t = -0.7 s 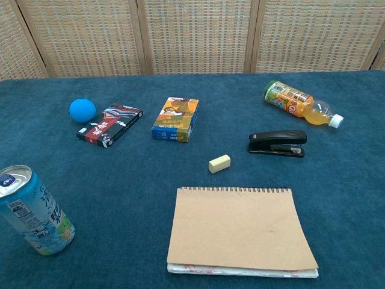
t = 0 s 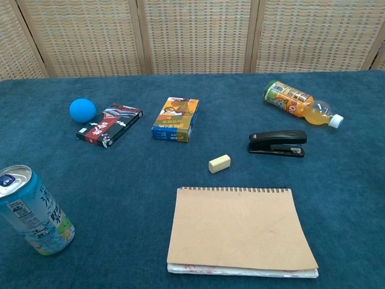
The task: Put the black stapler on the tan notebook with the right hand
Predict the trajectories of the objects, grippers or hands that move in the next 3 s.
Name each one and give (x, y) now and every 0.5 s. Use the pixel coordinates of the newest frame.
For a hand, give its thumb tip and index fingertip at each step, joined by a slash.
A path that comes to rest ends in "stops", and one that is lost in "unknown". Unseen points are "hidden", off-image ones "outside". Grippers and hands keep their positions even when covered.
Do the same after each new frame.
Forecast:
black stapler: (277, 143) (277, 143) (277, 143) (268, 131) (253, 158) (224, 200) (229, 222)
right robot hand: outside (315, 146)/(280, 98) (283, 156)/(261, 122) (265, 135)/(259, 119) (252, 166)/(241, 147) (224, 210)/(211, 192) (251, 246)/(191, 191)

